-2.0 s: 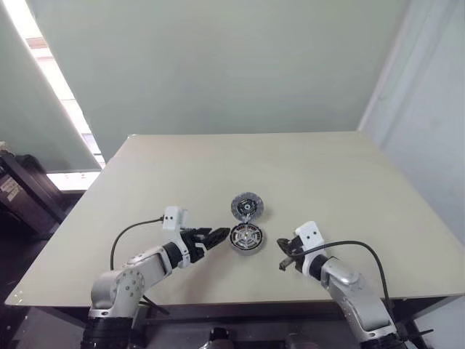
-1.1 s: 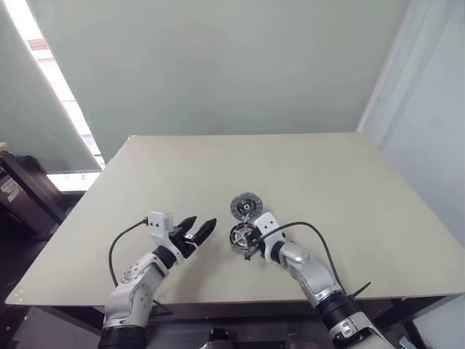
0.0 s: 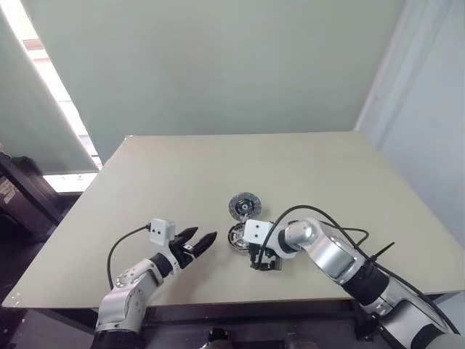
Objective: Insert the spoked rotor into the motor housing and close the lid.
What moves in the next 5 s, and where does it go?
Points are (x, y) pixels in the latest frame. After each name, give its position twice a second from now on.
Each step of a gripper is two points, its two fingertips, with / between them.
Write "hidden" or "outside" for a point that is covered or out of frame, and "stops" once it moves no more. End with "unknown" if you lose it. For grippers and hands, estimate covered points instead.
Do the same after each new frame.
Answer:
round motor housing with spoked rotor: (244, 239) (244, 238) (245, 238) (245, 237) (245, 239) (245, 240) (245, 241) (245, 240) (243, 243) (237, 257) (240, 257)
round grey motor lid: (245, 207) (250, 208) (255, 210) (258, 212) (258, 211) (257, 211) (257, 211) (256, 214) (256, 218) (257, 226) (268, 232)
left gripper: (198, 228)/(217, 233) (201, 233)/(219, 241) (203, 239)/(222, 248) (205, 243)/(223, 254) (205, 244)/(223, 256) (206, 245)/(224, 257) (207, 247)/(224, 259) (207, 247)/(224, 260) (206, 247)/(224, 260) (206, 246)/(225, 259) (201, 245)/(218, 258)
right gripper: (250, 266)/(255, 252) (247, 261)/(253, 245) (244, 256)/(250, 238) (242, 254)/(248, 234) (240, 258)/(248, 237) (239, 263)/(248, 241) (238, 265)/(248, 242) (238, 261)/(247, 240) (235, 259)/(244, 240) (220, 264)/(230, 251) (228, 265)/(235, 252)

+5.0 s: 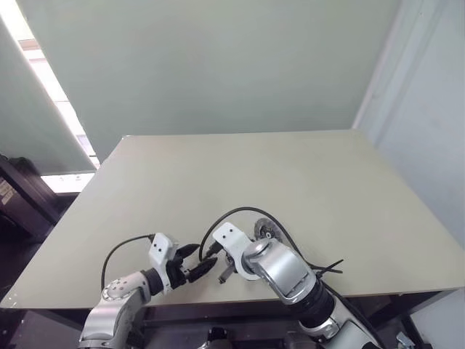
round grey motor lid: (268, 232) (259, 233) (258, 236) (258, 236) (251, 242) (238, 256) (240, 255) (239, 255) stops
left gripper: (201, 245)/(218, 258) (201, 246)/(219, 260) (186, 252)/(204, 263) (194, 253)/(212, 265) (196, 252)/(213, 265) (196, 253)/(213, 266) (199, 254)/(216, 268) (203, 258)/(214, 269) (206, 261)/(208, 264) stops
right gripper: (228, 265)/(235, 252) (217, 269)/(229, 254) (217, 250)/(221, 238) (264, 211)/(269, 203) (248, 247)/(255, 236) (229, 262)/(238, 244) (233, 252)/(242, 228) (240, 266)/(243, 240) (237, 266)/(240, 241) (235, 265)/(239, 242) (233, 265)/(239, 242)

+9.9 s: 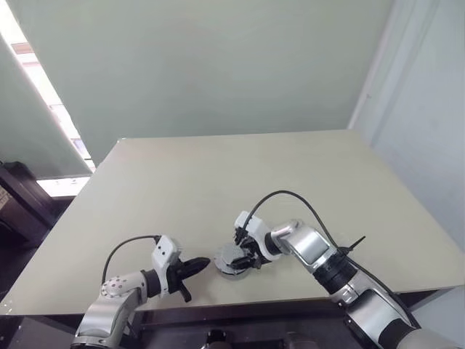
left gripper: (209, 259)/(211, 261) (209, 260)/(210, 262) (209, 260)/(210, 262) (190, 254)/(191, 256) (189, 257)/(190, 259) (193, 258)/(194, 260) (193, 260)/(195, 262) (195, 262)/(196, 264) (196, 263)/(198, 265) stops
right gripper: (227, 265)/(235, 243) (224, 268)/(230, 245) (222, 268)/(228, 246) (222, 268)/(228, 246) (224, 268)/(230, 246) (222, 268)/(230, 246) stops

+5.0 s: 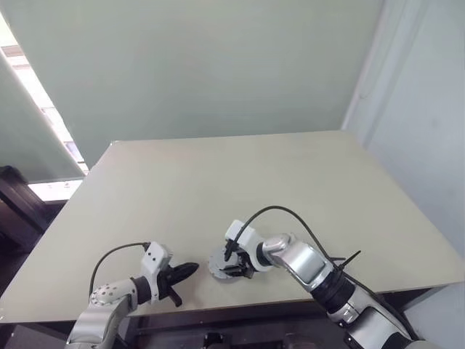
right gripper: (220, 270)/(227, 248) (217, 269)/(225, 247) (217, 269)/(224, 247) (219, 270)/(227, 247) (222, 272)/(229, 249) (220, 271)/(229, 248) (220, 271)/(228, 248) (219, 270)/(227, 247) (222, 260)/(226, 248) (220, 260)/(226, 247) (218, 267)/(229, 246)

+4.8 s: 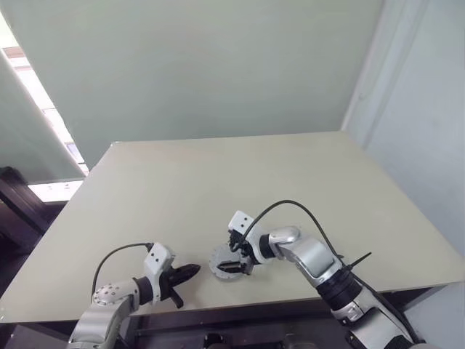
left gripper: (199, 265)/(201, 268) (200, 265)/(201, 268) (200, 265)/(201, 268) (200, 265)/(202, 268) (201, 265)/(202, 268) (201, 266)/(202, 268) (203, 263)/(205, 265) (210, 256)/(212, 258) (215, 257)/(217, 259) (218, 257)/(220, 259) (219, 255)/(221, 257)
right gripper: (217, 266)/(228, 244) (219, 269)/(231, 248) (220, 269)/(231, 249) (220, 268)/(229, 248) (219, 266)/(228, 247) (220, 267)/(227, 249) (220, 268)/(228, 249) (221, 269)/(228, 249) (222, 269)/(229, 249) (224, 268)/(231, 247) (234, 251)/(240, 239)

